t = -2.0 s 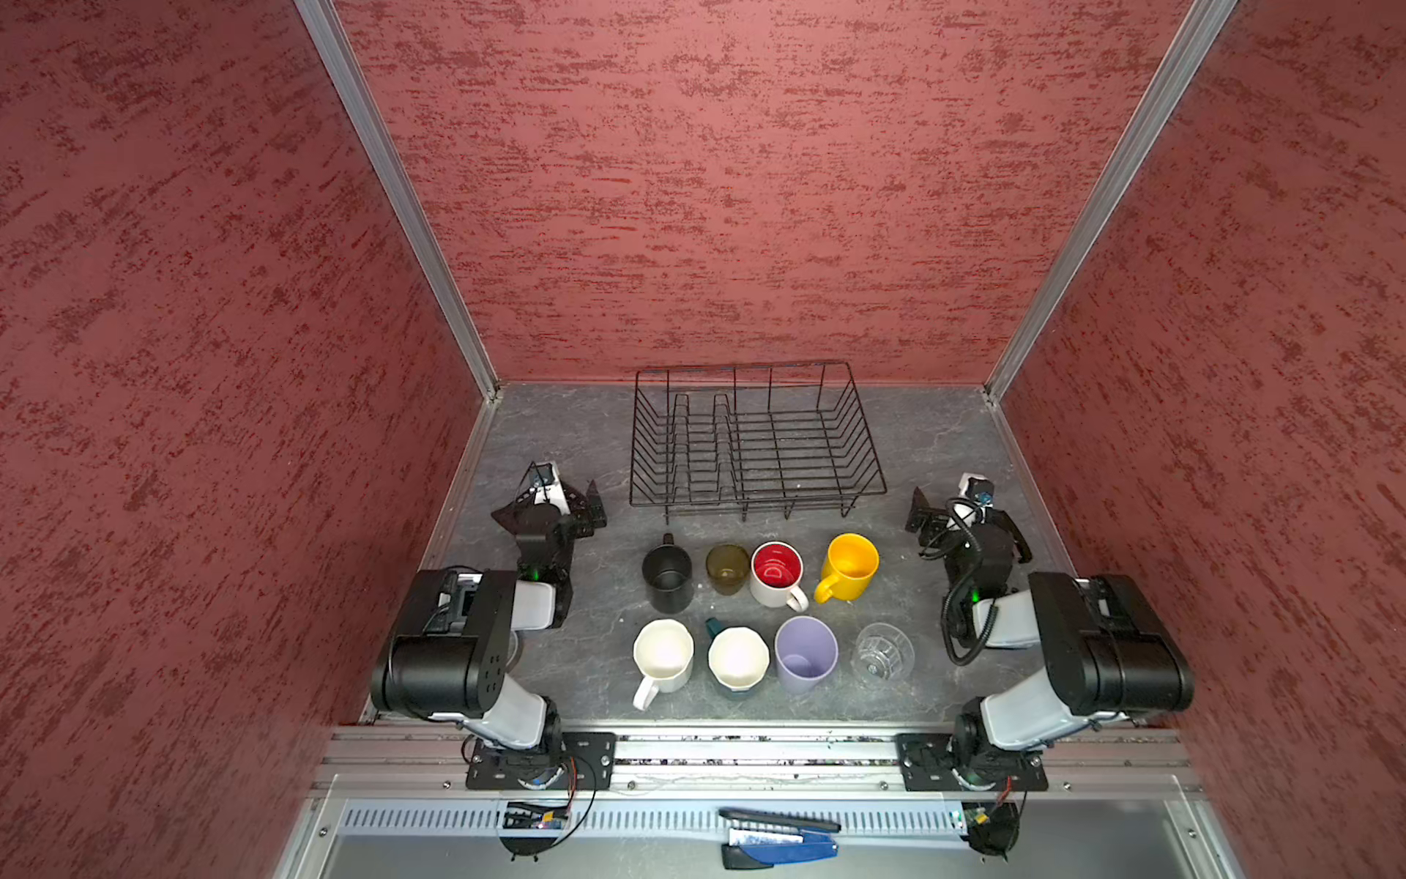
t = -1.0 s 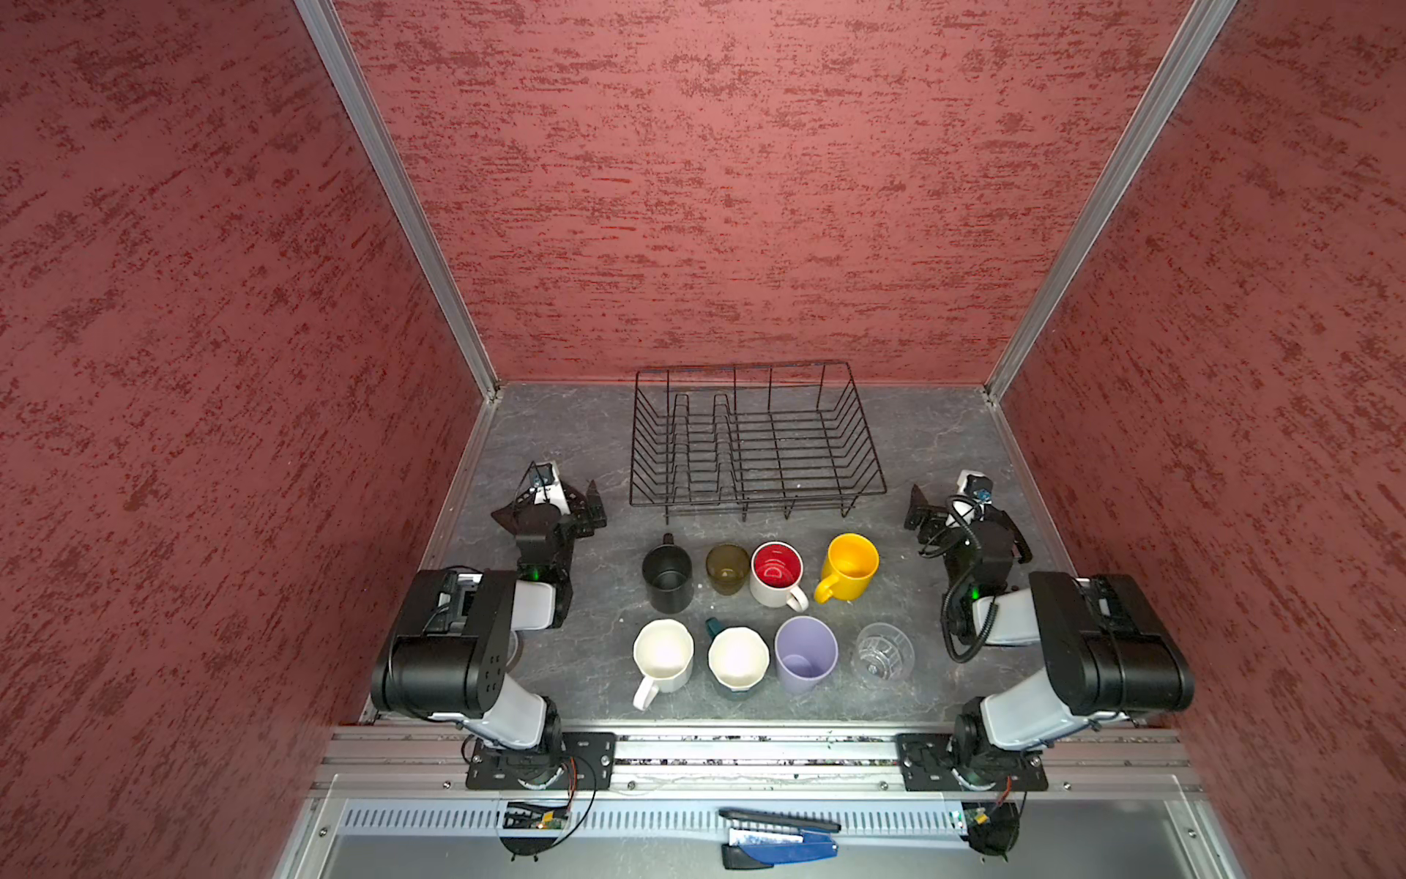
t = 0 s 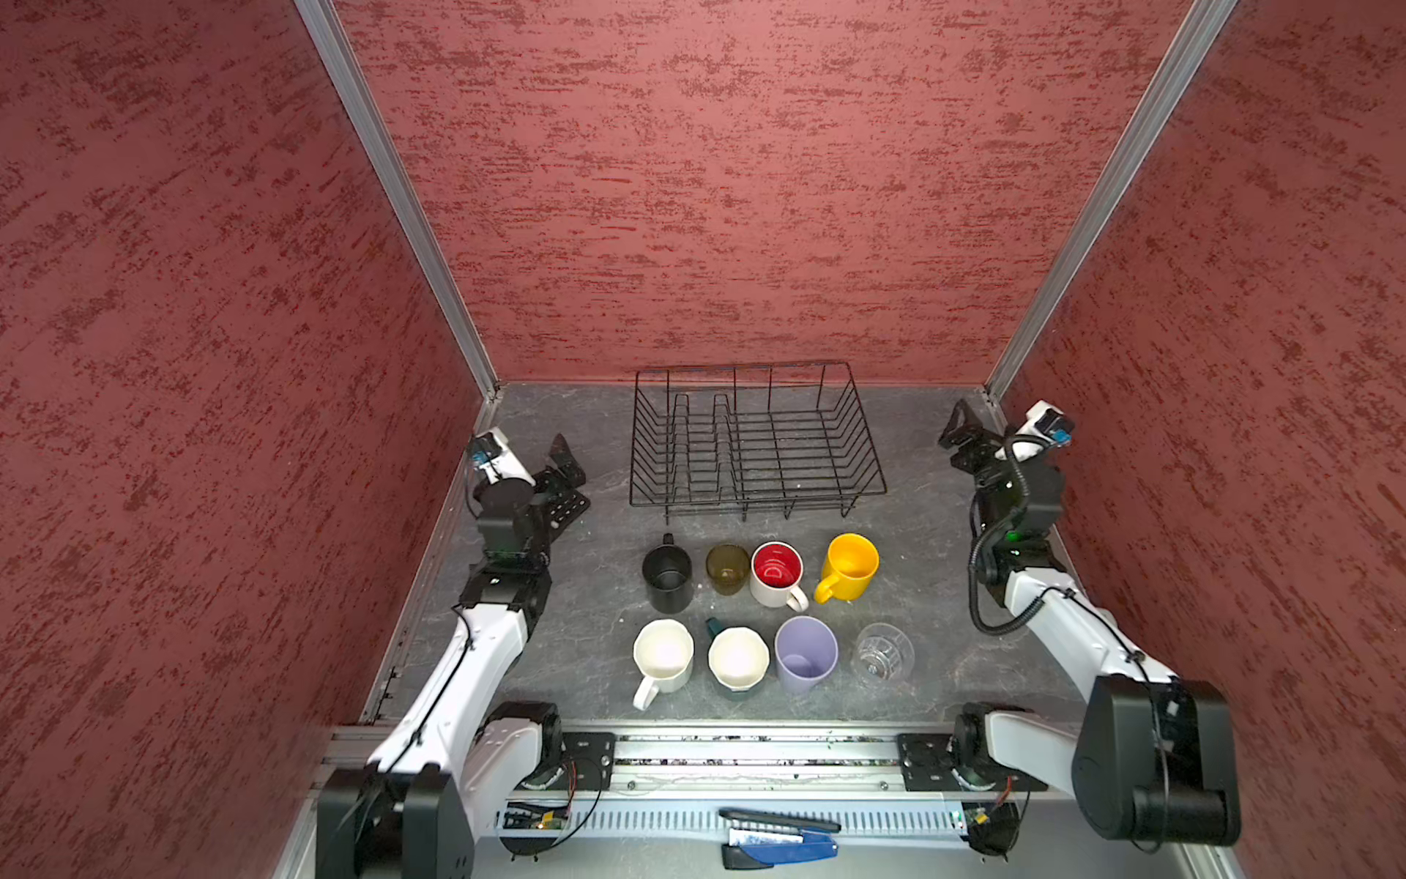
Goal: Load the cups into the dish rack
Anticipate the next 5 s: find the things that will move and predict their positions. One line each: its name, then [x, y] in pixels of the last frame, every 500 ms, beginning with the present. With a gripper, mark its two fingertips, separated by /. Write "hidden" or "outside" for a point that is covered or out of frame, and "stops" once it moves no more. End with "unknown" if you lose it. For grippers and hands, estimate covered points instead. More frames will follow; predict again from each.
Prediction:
black mug: [668, 574] [668, 574] [668, 574] [670, 571] [672, 569] [673, 567] [652, 560] [629, 506] [682, 471] [699, 486] [710, 486]
robot's left gripper: [507, 462]/[561, 439] [546, 524]/[589, 497] [608, 573]/[642, 558] [628, 569]/[655, 561] [642, 567]/[660, 562] [647, 566]/[651, 564] [623, 574]/[628, 573] [603, 521]/[606, 519] [653, 479]/[655, 478] [667, 484]/[670, 486] [683, 473]/[685, 475]
robot's right gripper: [959, 404]/[1004, 426] [936, 379]/[972, 405] [897, 416]/[938, 435] [884, 422]/[925, 439] [880, 425]/[921, 441] [877, 426]/[918, 441] [874, 425]/[914, 440] [849, 406]/[877, 410] [794, 449]/[795, 431] [779, 462]/[775, 448] [746, 481]/[743, 469]

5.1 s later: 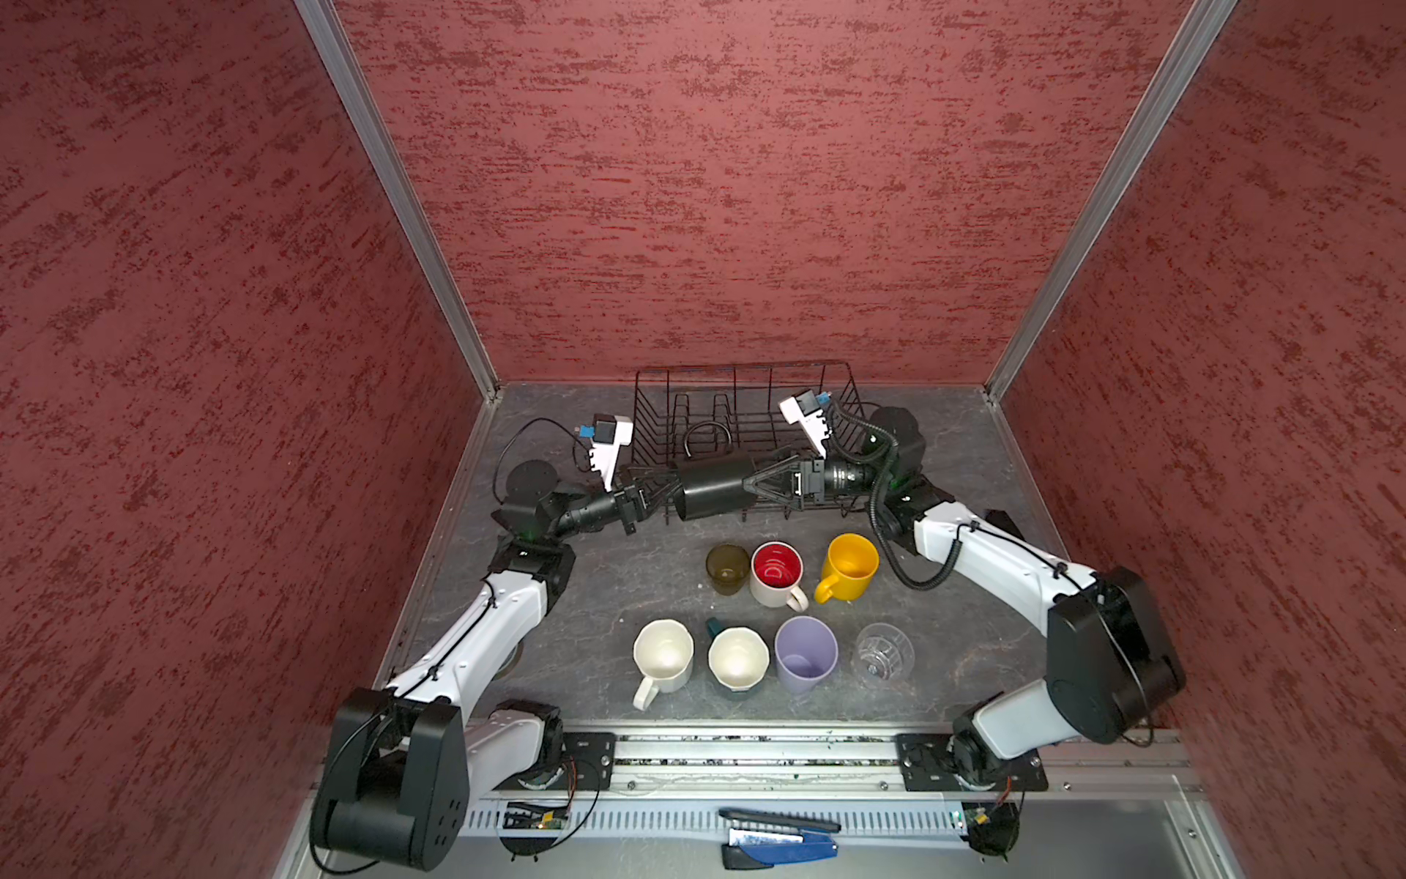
black mug: [712, 486] [723, 494] [728, 493] [729, 490] [730, 478] [760, 441] [809, 405] [828, 402] [831, 412] stops
robot's left gripper: [685, 473]/[687, 475] [699, 480]/[700, 482] [705, 477]/[705, 479] [706, 474]/[707, 476] [695, 453]/[703, 466] [623, 436]/[658, 441] [548, 454]/[598, 441] [530, 515]/[584, 495] [527, 532]/[581, 510] stops
robot's right gripper: [743, 483]/[740, 471] [730, 487]/[723, 473] [718, 491]/[710, 478] [717, 489]/[709, 477] [710, 480]/[707, 471] [740, 433]/[758, 430] [787, 411]/[825, 411] [807, 404]/[844, 404] [812, 410]/[849, 410] stops

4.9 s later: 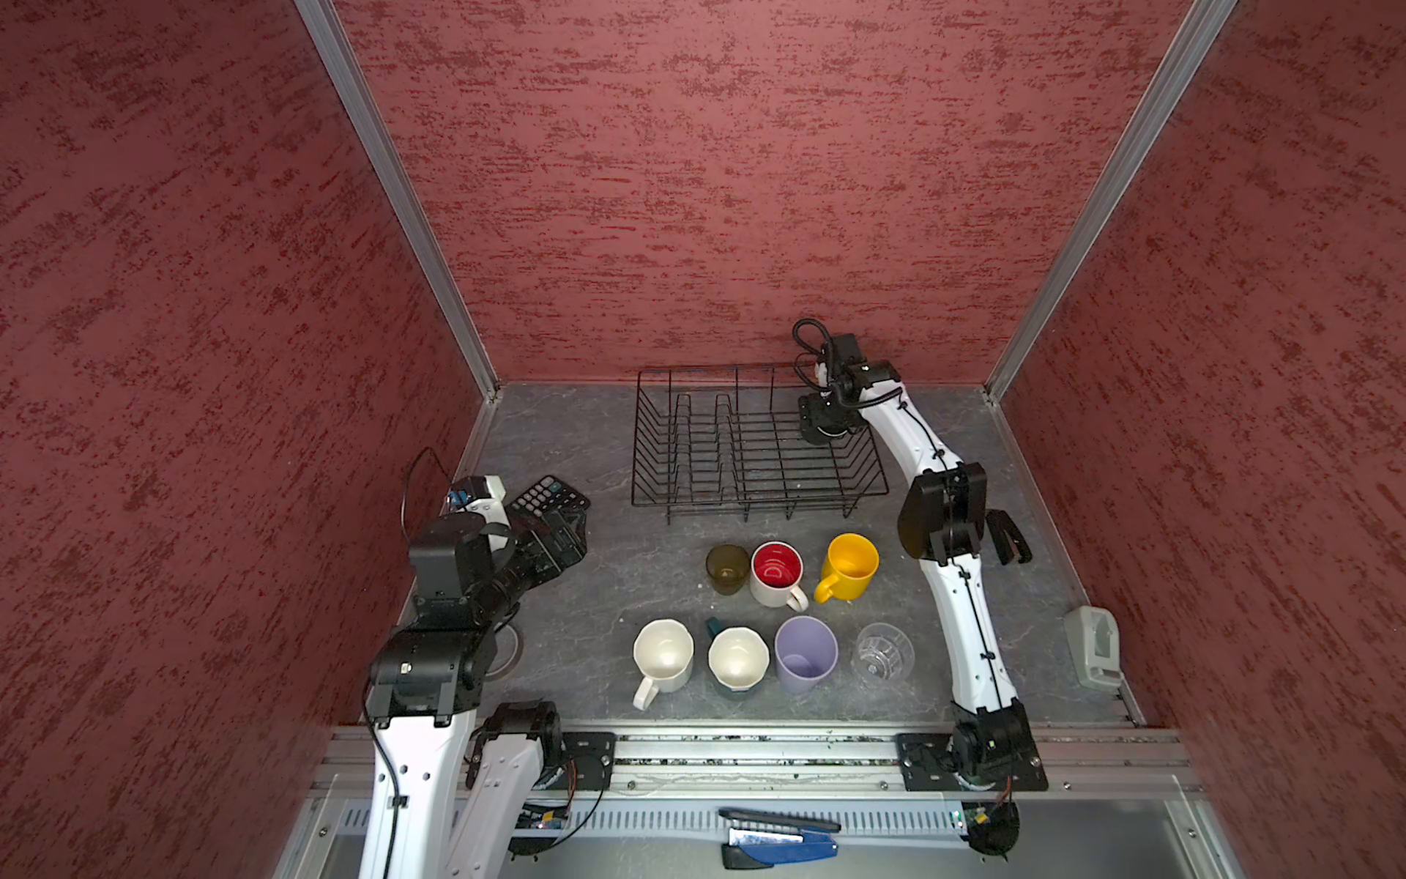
tall white mug: [663, 657] [663, 657] [663, 657] [663, 657] [663, 657] [663, 657] [663, 657] [659, 654] [651, 648] [637, 591] [681, 514]
robot's left gripper: [531, 538]/[583, 512] [532, 540]/[584, 514] [536, 543]/[586, 518] [578, 585]/[610, 567] [613, 640]/[644, 628] [628, 644]/[663, 635] [630, 662]/[661, 655] [635, 662]/[653, 657] [629, 660]/[634, 659] [612, 601]/[616, 599] [654, 500]/[656, 498]
robot's right gripper: [809, 420]/[845, 418] [803, 412]/[846, 408] [809, 371]/[855, 370] [824, 392]/[869, 398] [823, 410]/[867, 415] [824, 419]/[868, 424] [824, 420]/[868, 425] [824, 420]/[868, 425] [823, 421]/[867, 426] [809, 416]/[846, 420] [800, 414]/[816, 409]

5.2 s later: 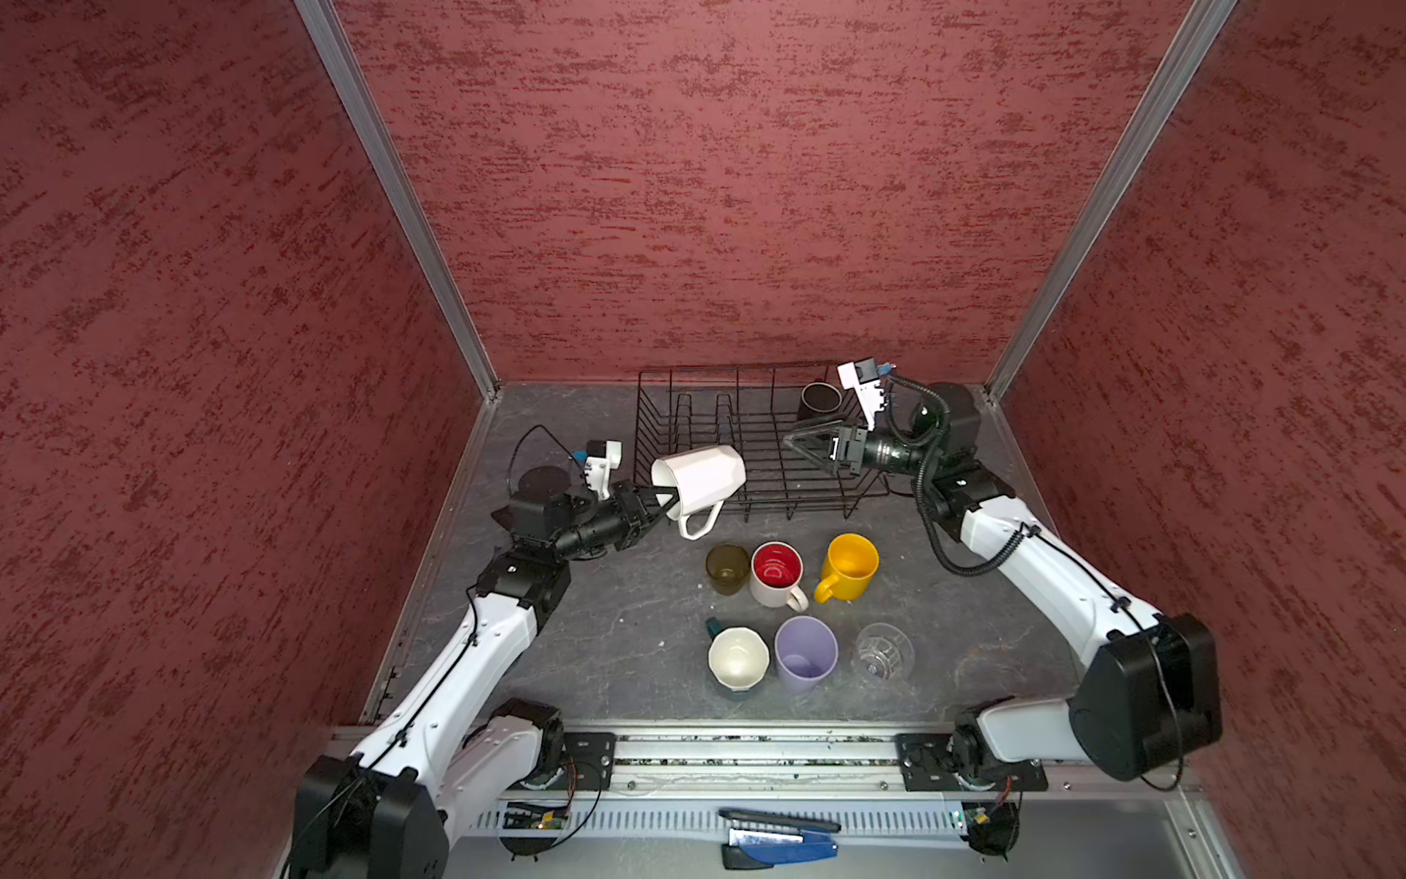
tall white mug: [699, 483] [705, 483] [712, 483] [716, 486] [715, 488] [713, 490] [713, 488] [734, 463] [801, 425] [830, 429] [833, 431]
robot's left gripper: [680, 495]/[681, 493] [689, 494]/[690, 493] [694, 493]/[695, 491] [700, 495]/[701, 493] [701, 496]/[702, 495] [699, 496]/[701, 493] [692, 492]/[699, 473] [667, 494]/[682, 471] [599, 503]/[629, 481] [572, 524]/[609, 502] [567, 530]/[606, 508]
robot's right gripper: [783, 438]/[793, 428] [736, 470]/[736, 456] [720, 481]/[717, 466] [710, 489]/[708, 475] [711, 492]/[707, 478] [710, 493]/[706, 479] [706, 494]/[706, 483] [723, 465]/[737, 456] [795, 420]/[832, 417] [812, 428]/[854, 424] [818, 431]/[859, 424]

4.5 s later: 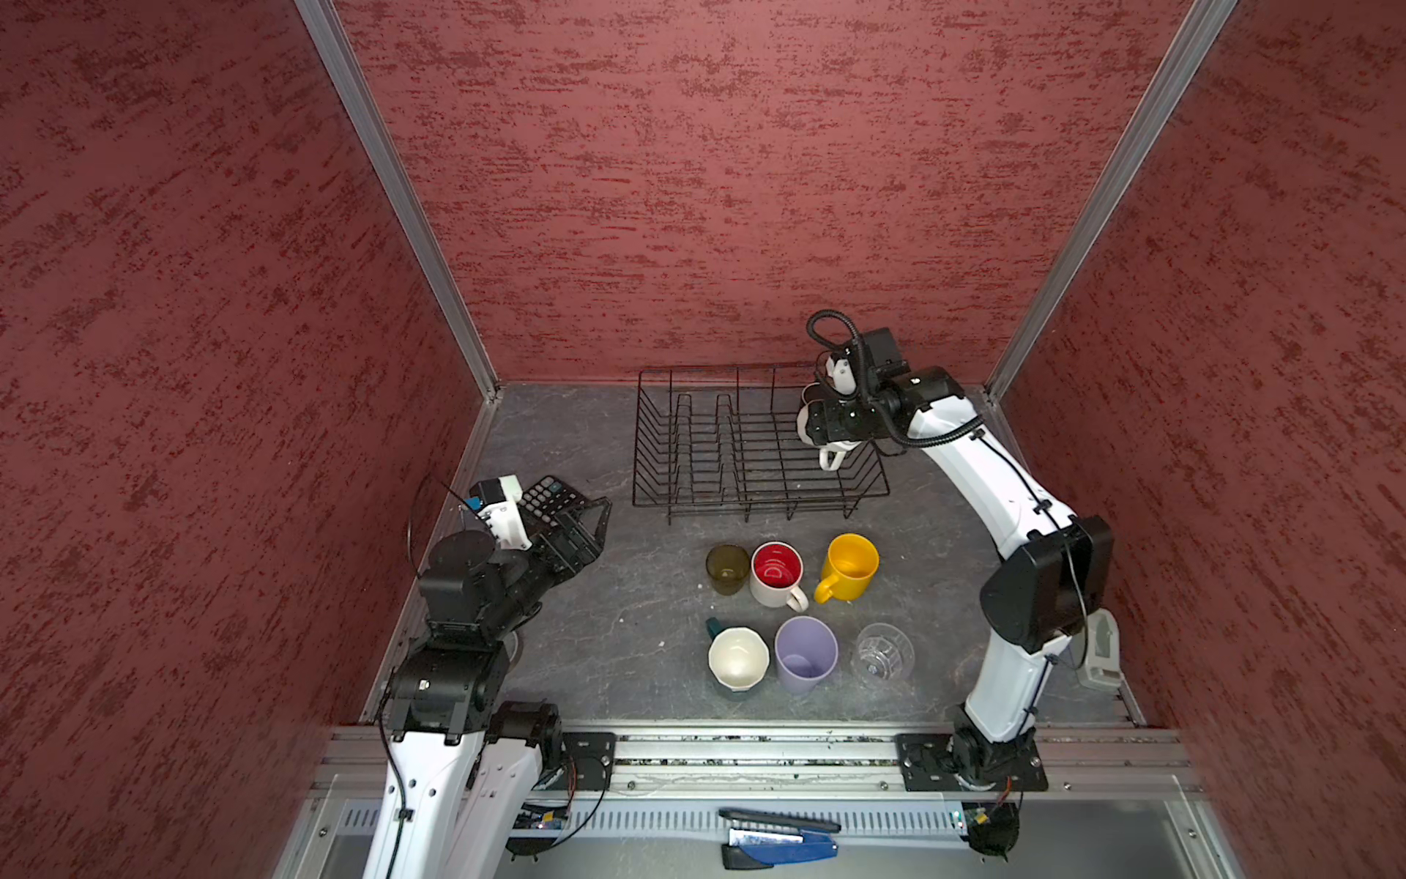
tall white mug: [830, 429] [833, 431] [835, 435] [835, 438] [837, 441] [834, 446] [825, 456] [802, 473] [793, 484] [785, 488] [779, 491]
robot's left gripper: [572, 524]/[609, 502] [567, 530]/[606, 508] [567, 533]/[606, 510] [567, 534]/[606, 510] [567, 534]/[605, 510] [595, 513]/[623, 492] [680, 472]/[705, 458] [737, 462]/[756, 460] [740, 460]/[753, 470] [743, 463]/[752, 474] [755, 478]/[760, 489]
robot's right gripper: [812, 428]/[854, 424] [818, 431]/[859, 424] [818, 436]/[857, 428] [820, 439]/[858, 431] [821, 441]/[860, 434] [822, 426]/[863, 422] [805, 466]/[843, 462] [786, 478]/[819, 473] [780, 490]/[807, 484] [772, 495]/[797, 488] [766, 499]/[788, 491]

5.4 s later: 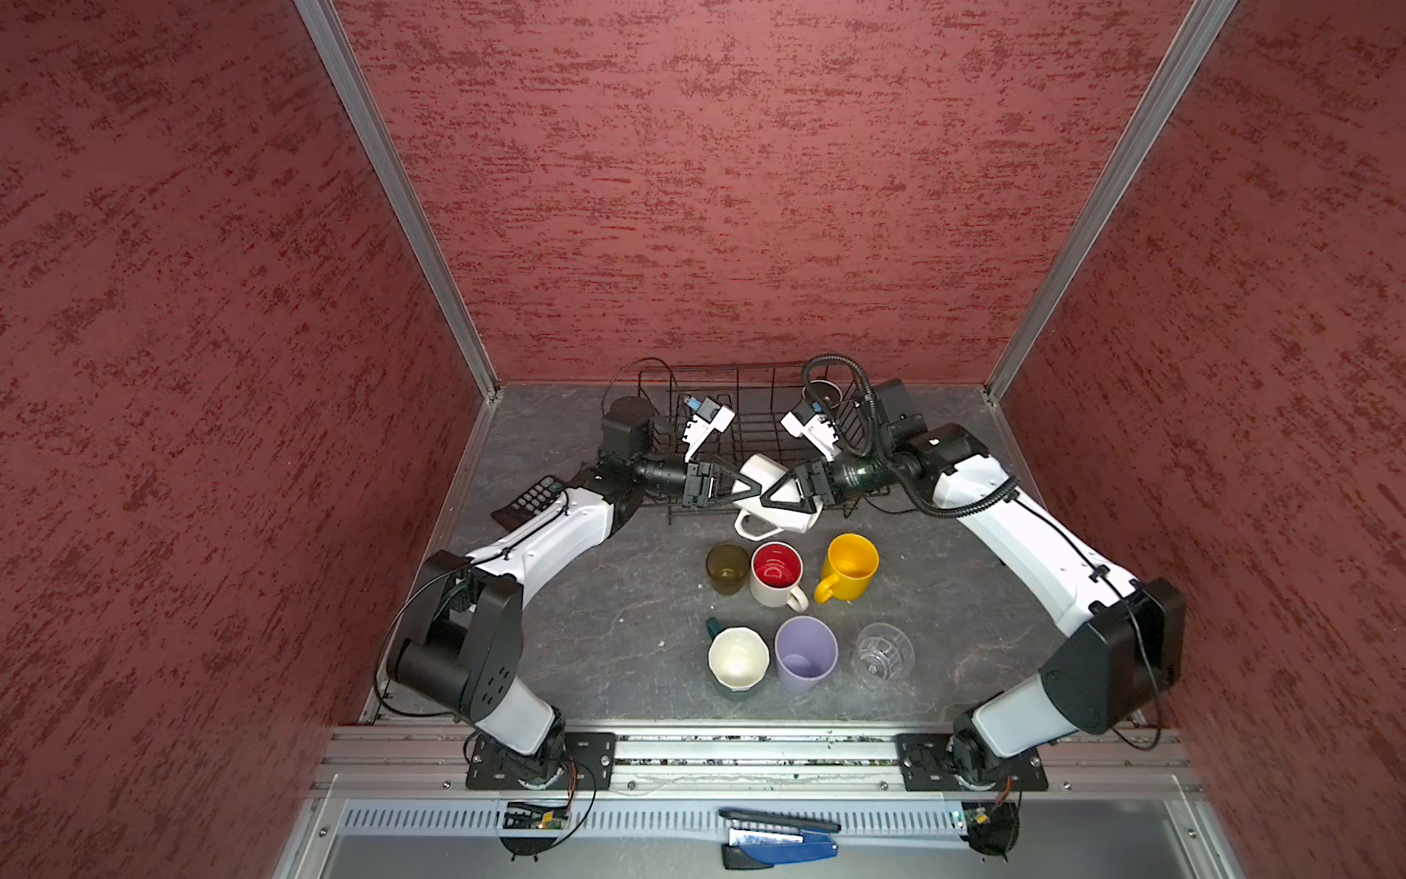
tall white mug: [776, 494] [760, 492] [744, 490] [732, 486] [731, 479] [729, 478] [734, 481] [738, 481] stops
robot's left gripper: [760, 487]/[760, 491] [749, 492]/[749, 493] [737, 489]/[737, 490] [719, 480]/[719, 480] [720, 474]/[721, 475] [720, 470]/[720, 471] [722, 477]/[722, 478] [728, 480]/[728, 481] stops
robot's right gripper: [762, 501]/[782, 494] [755, 499]/[770, 489] [763, 470]/[787, 463] [785, 451]/[803, 453] [754, 464]/[766, 464] [750, 460]/[764, 459] [758, 463]/[775, 458] [742, 475]/[755, 467] [741, 473]/[751, 466] [736, 484]/[744, 476] [737, 484]/[745, 476]

